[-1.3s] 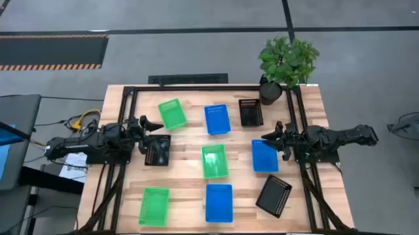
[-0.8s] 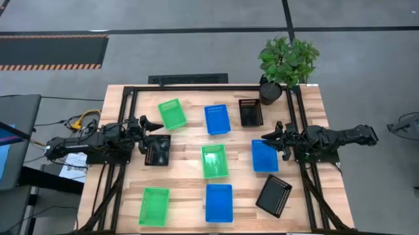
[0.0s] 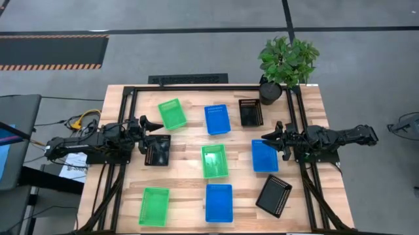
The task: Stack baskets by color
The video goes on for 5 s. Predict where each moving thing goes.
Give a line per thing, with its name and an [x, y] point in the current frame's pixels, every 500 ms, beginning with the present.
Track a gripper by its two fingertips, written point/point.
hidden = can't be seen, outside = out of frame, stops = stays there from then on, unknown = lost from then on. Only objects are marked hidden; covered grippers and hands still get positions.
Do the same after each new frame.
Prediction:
robot's left gripper: [164, 127]/[164, 136] [164, 127]/[164, 136] [164, 127]/[164, 133] [161, 120]/[161, 121] [157, 116]/[151, 114] [152, 113]/[154, 112] [139, 134]/[148, 136] [141, 137]/[150, 138] [145, 133]/[153, 133] stops
robot's right gripper: [262, 142]/[261, 137] [262, 142]/[261, 137] [262, 142]/[261, 137] [262, 139]/[261, 135] [276, 116]/[274, 113] [274, 121]/[278, 119] [284, 160]/[289, 158] [290, 177]/[300, 176] [284, 194]/[293, 193] [282, 209]/[291, 208] [281, 201]/[291, 200]

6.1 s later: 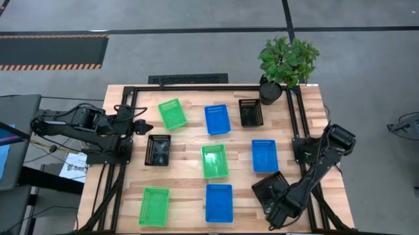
black plastic basket: [272, 190] [272, 190] [272, 190] [267, 192] [251, 200] [251, 200] [251, 200] [251, 201] [253, 177] [257, 148] [257, 126]
blue plastic basket: [219, 203] [219, 203] [219, 203] [219, 203] [219, 203] [219, 203] [219, 203] [219, 203] [214, 203] [209, 202] [206, 202]
robot's right gripper: [277, 208]/[288, 206] [269, 203]/[274, 194] [282, 181]/[291, 175] [279, 194]/[287, 189] [258, 202]/[264, 198] [257, 188]/[260, 180] [259, 191]/[261, 182] [258, 196]/[260, 186] [259, 194]/[259, 194] [256, 172]/[256, 172] [269, 132]/[269, 132]

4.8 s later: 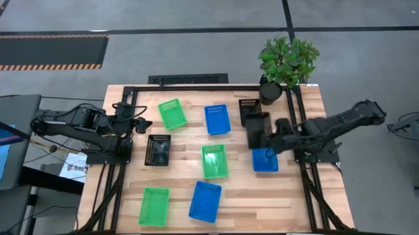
black plastic basket: [259, 130] [255, 120] [251, 111] [249, 112] [248, 115] stops
blue plastic basket: [264, 155] [264, 155] [264, 155] [264, 155] [264, 155] [264, 155] [264, 155] [264, 155] [260, 155] [245, 138] [226, 114]
robot's right gripper: [267, 141]/[268, 141] [265, 123]/[265, 123] [259, 116]/[259, 116] [258, 120]/[259, 120] [256, 121]/[260, 120] [262, 133]/[269, 132] [273, 160]/[282, 159] [271, 164]/[280, 164] [272, 167]/[272, 167] [256, 148]/[257, 148] [231, 120]/[231, 120]

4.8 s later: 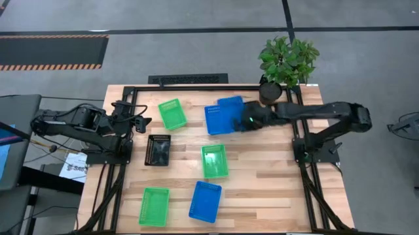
blue plastic basket: [232, 114] [217, 116] [217, 118] [218, 120] [218, 120] [218, 120] [217, 118] [217, 117] [219, 118] [218, 116] [221, 114]
robot's right gripper: [240, 124]/[240, 124] [227, 125]/[227, 125] [226, 128]/[227, 127] [227, 126]/[230, 125] [217, 120]/[219, 120] [209, 119]/[216, 117] [207, 122]/[211, 120] [208, 118]/[211, 117] [213, 118]/[213, 118] [216, 113]/[217, 113] [218, 112]/[218, 112]

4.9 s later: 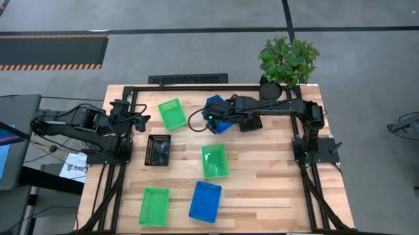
blue plastic basket: [219, 113] [227, 117] [227, 114] [227, 113] [227, 114] [227, 115] [224, 115] stops
blue plastic basket: [219, 118] [227, 118] [227, 118] [227, 118] [227, 117] [227, 116] [224, 117] stops
robot's right gripper: [218, 112]/[218, 112] [221, 119]/[221, 119] [223, 113]/[223, 113] [224, 117]/[224, 117] [222, 120]/[222, 119] [221, 118]/[225, 110] [234, 128]/[236, 122] [231, 133]/[232, 127] [225, 134]/[226, 127] [211, 132]/[214, 126] [225, 118]/[227, 113]

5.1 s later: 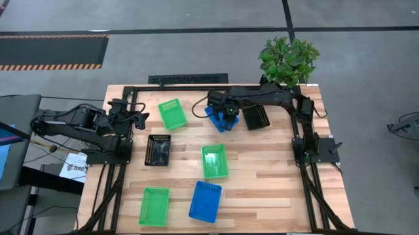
green plastic basket: [214, 161] [214, 161] [214, 161] [214, 161] [214, 161] [214, 161] [214, 161] [215, 162] [217, 165] [197, 144] [178, 114]
robot's right gripper: [228, 120]/[230, 114] [220, 128]/[222, 123] [215, 111]/[218, 108] [224, 102]/[227, 99] [221, 111]/[223, 107] [223, 104]/[225, 100] [232, 134]/[236, 127] [221, 157]/[230, 152] [225, 165]/[229, 162] [209, 145]/[209, 145] [185, 108]/[185, 108]

